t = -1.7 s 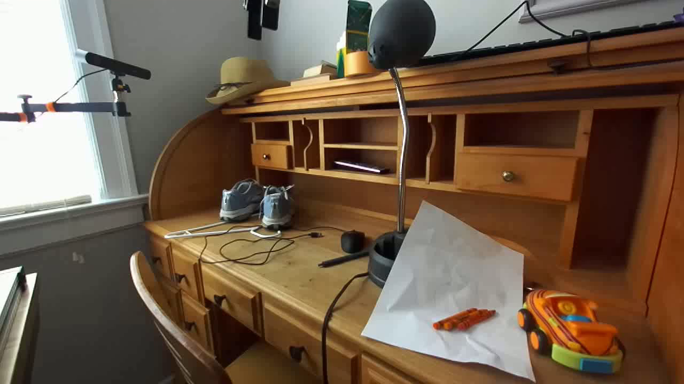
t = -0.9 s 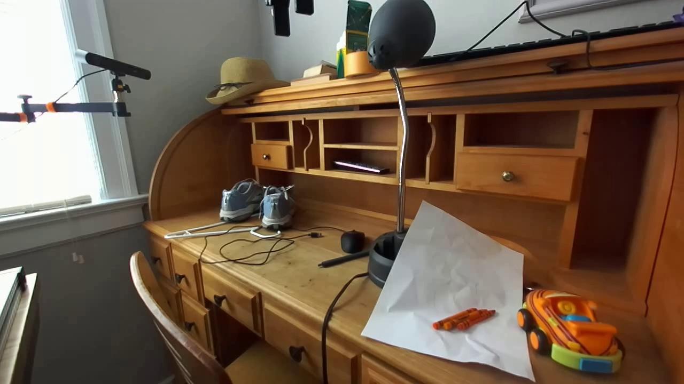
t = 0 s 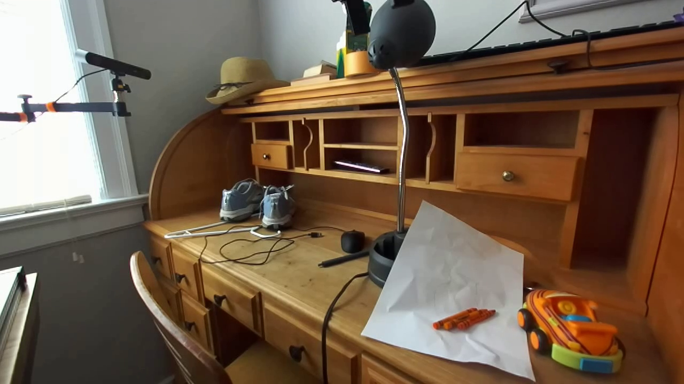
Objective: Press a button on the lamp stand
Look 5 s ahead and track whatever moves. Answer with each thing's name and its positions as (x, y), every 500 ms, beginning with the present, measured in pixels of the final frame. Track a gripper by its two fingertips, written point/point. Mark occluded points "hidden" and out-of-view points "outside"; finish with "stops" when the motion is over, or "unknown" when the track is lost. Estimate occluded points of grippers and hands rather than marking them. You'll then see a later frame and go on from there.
gripper: (405, 5)/(363, 34) (423, 18)/(378, 38) (471, 70)/(421, 70) (491, 118)/(474, 115) (476, 137)/(476, 137) (464, 157)/(463, 157) (441, 160)/(441, 160) (429, 161)/(429, 161) (429, 161)/(429, 161) (434, 181)/(434, 181) (453, 189)/(452, 189)

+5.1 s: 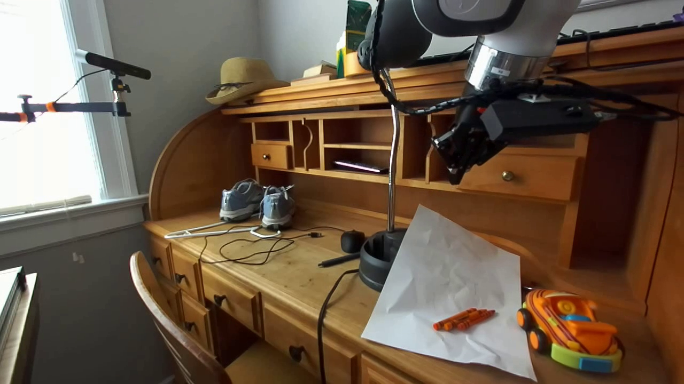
gripper: (453, 184)/(453, 184) (418, 188)/(417, 188) (414, 190)/(414, 190) (405, 203)/(405, 203) (398, 210)/(398, 210) (399, 217)/(399, 217) (408, 230)/(408, 230) (410, 229)/(410, 230) (410, 230)/(410, 230) stops

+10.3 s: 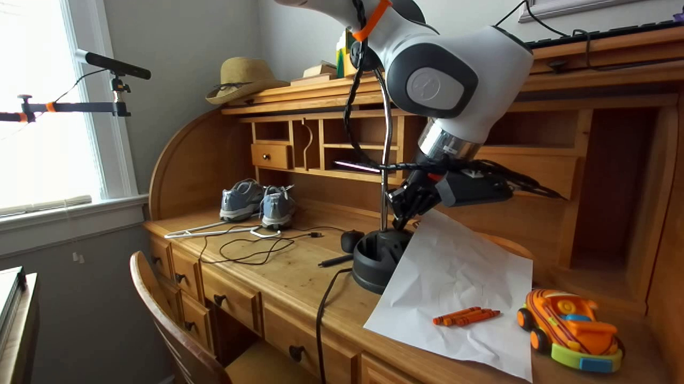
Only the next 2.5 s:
gripper: (397, 229)/(396, 229) (390, 229)/(390, 230) (402, 228)/(402, 228) (408, 213)/(408, 213) (417, 181)/(399, 180) (420, 152)/(361, 145)

